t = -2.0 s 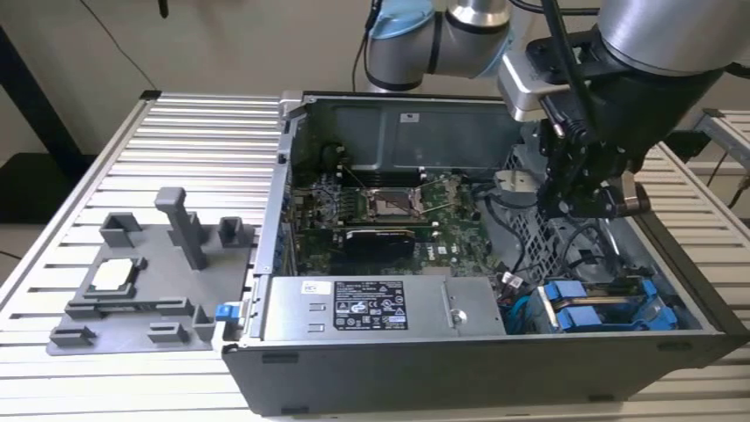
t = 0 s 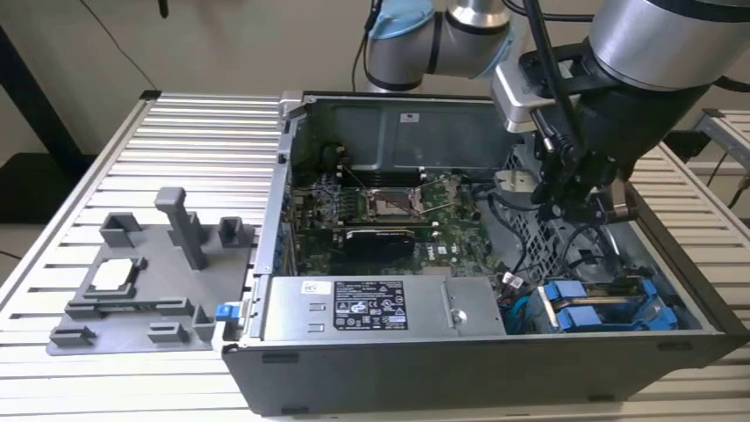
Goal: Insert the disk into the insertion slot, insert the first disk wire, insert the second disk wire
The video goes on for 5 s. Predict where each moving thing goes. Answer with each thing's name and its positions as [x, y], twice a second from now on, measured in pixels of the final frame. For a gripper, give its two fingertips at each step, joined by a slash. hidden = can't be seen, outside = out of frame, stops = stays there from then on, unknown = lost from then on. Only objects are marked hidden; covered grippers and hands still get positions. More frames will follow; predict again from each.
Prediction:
gripper: [542, 201]/[549, 215] [542, 203]/[548, 216] [543, 206]/[546, 213] [545, 212]/[547, 217] [548, 216]/[550, 220] [550, 209]/[554, 217] stops

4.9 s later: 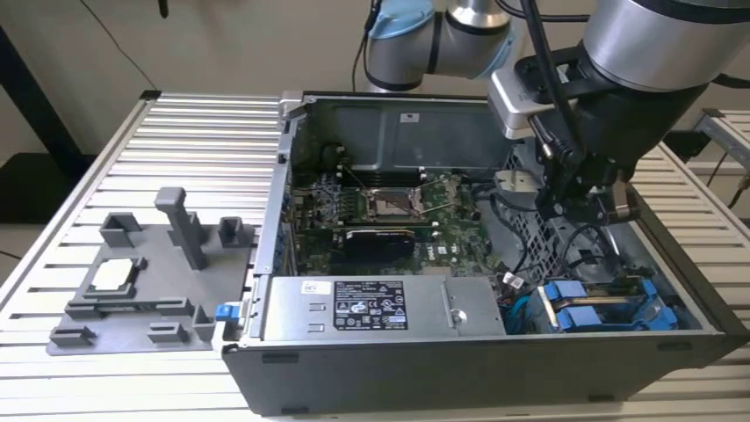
black disk cable: [506, 222] [509, 223] [514, 225] [522, 227] [530, 229] [539, 232] [542, 234] [542, 235] [547, 237] [551, 238] [555, 239]
gripper: [546, 205]/[551, 213] [548, 209]/[550, 213] [556, 213]/[559, 217] [566, 217]/[569, 222] [575, 228]/[578, 232] [587, 239]/[590, 244] [595, 247]/[598, 252] [594, 255]/[597, 259] [598, 262]/[601, 267] [608, 267]/[612, 272] [613, 268]/[616, 273]

